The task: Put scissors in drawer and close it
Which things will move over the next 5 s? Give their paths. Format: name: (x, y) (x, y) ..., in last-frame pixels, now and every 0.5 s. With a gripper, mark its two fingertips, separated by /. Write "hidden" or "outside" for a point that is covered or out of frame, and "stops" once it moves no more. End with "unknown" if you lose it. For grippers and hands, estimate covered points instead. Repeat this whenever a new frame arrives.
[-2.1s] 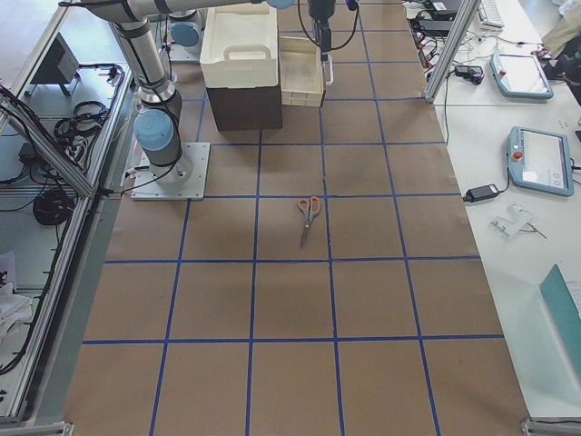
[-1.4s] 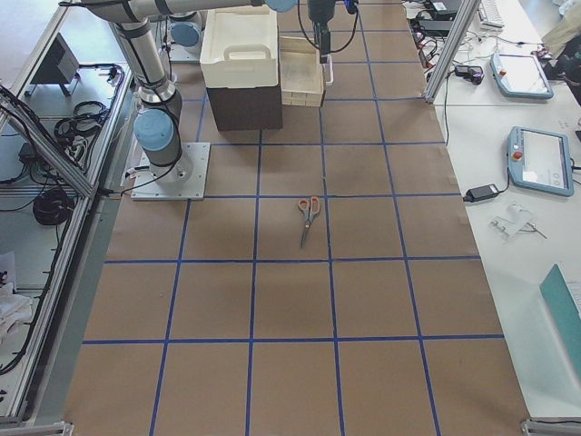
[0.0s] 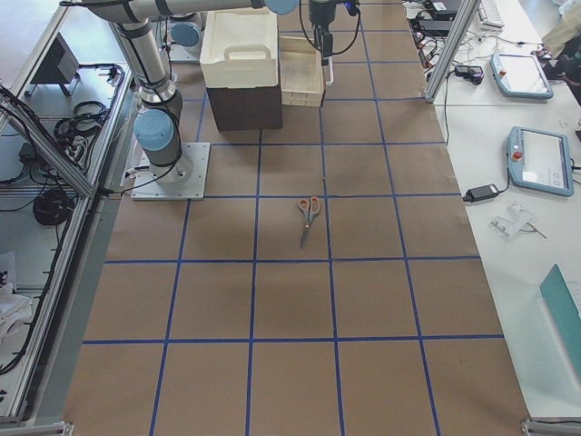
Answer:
left gripper: (326, 66)/(324, 54) (329, 77)/(322, 64) (327, 121)/(311, 110) (324, 168)/(299, 160) (322, 201)/(292, 195) (321, 214)/(292, 210) (320, 220)/(292, 218) (320, 221)/(293, 220) stops

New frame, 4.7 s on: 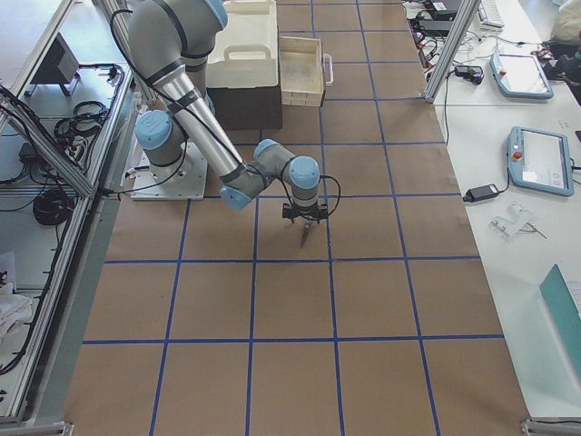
orange-handled scissors: (308, 216) (308, 217) (308, 218) (311, 219) (316, 218) (329, 199) (338, 175) (334, 136) (329, 96) (324, 65) (317, 63)
left gripper: (319, 223)/(293, 223) (315, 223)/(298, 223) (312, 223)/(302, 223) (314, 224)/(307, 224) (319, 222)/(313, 222) (333, 203)/(326, 203) (342, 179)/(335, 179) (337, 140)/(330, 140) (332, 100)/(326, 100) (327, 69)/(321, 69) (321, 66)/(314, 66)

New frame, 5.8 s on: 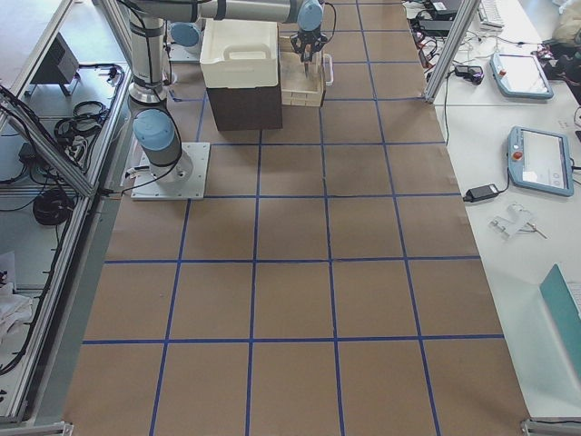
left gripper: (310, 62)/(303, 62) (310, 63)/(303, 63) (316, 62)/(299, 62) (322, 58)/(302, 56) (329, 53)/(308, 48) (335, 48)/(313, 41) (330, 50)/(314, 41) (322, 54)/(314, 43) (314, 58)/(313, 46) (320, 63)/(318, 51) (322, 66)/(320, 54)
right gripper: outside outside outside outside outside outside outside outside (339, 58)/(338, 47) (338, 67)/(336, 56) (336, 69)/(333, 58)

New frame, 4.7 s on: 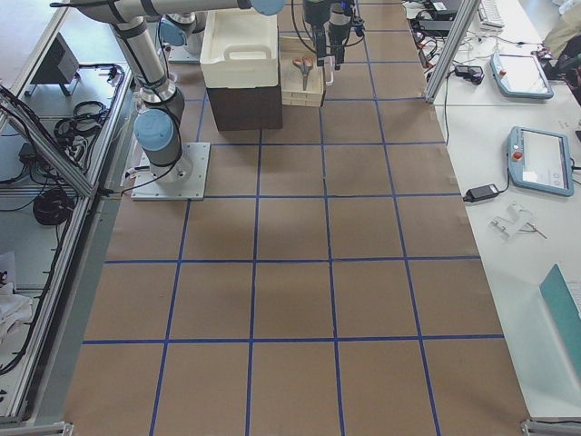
orange-handled scissors: (304, 69) (302, 68) (301, 67) (300, 67) (300, 67) (299, 67) (298, 68) (296, 68) (294, 68) stops
wooden drawer with white handle: (301, 71) (300, 70) (299, 70) (298, 70) (298, 70) (298, 70) (296, 70) (294, 69) (292, 69) stops
right gripper: (338, 70)/(336, 59) (335, 68)/(332, 58) (332, 67)/(328, 57) (331, 67)/(326, 57) (331, 68)/(326, 57) (331, 69)/(326, 57) (330, 69)/(323, 57) (329, 68)/(321, 57) (328, 68)/(319, 56) (327, 66)/(316, 55) (326, 64)/(313, 53)

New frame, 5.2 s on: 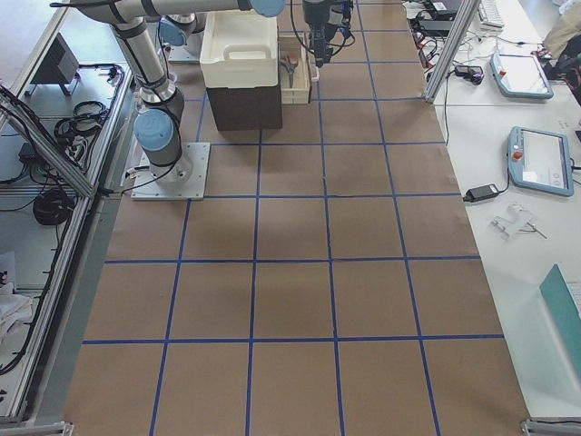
wooden drawer with white handle: (287, 69) (286, 69) (285, 69) (284, 69) (283, 69) (280, 69) (277, 69) (273, 69) (268, 69) (264, 69) (262, 69)
right gripper: (325, 64)/(311, 53) (324, 64)/(310, 52) (323, 64)/(309, 52) (320, 66)/(308, 52) (315, 69)/(306, 52) (312, 68)/(303, 51) (309, 67)/(300, 49) (304, 67)/(296, 49) (300, 67)/(292, 48) (297, 66)/(288, 48) (295, 66)/(287, 48)

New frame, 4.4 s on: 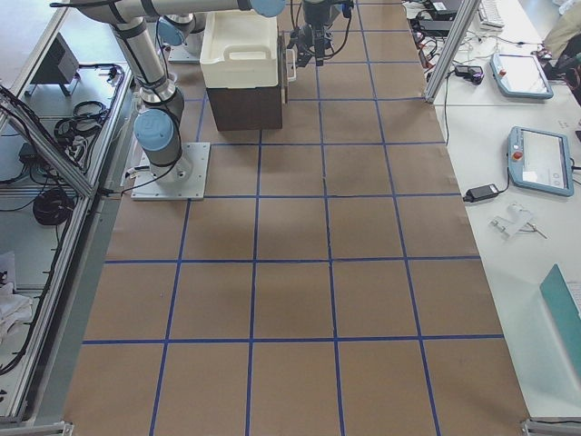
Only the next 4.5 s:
right gripper: (297, 66)/(289, 48) (295, 66)/(287, 48) (294, 66)/(286, 48) (293, 66)/(285, 48) (292, 66)/(284, 47) (305, 55)/(297, 38) (327, 37)/(317, 24) outside outside outside

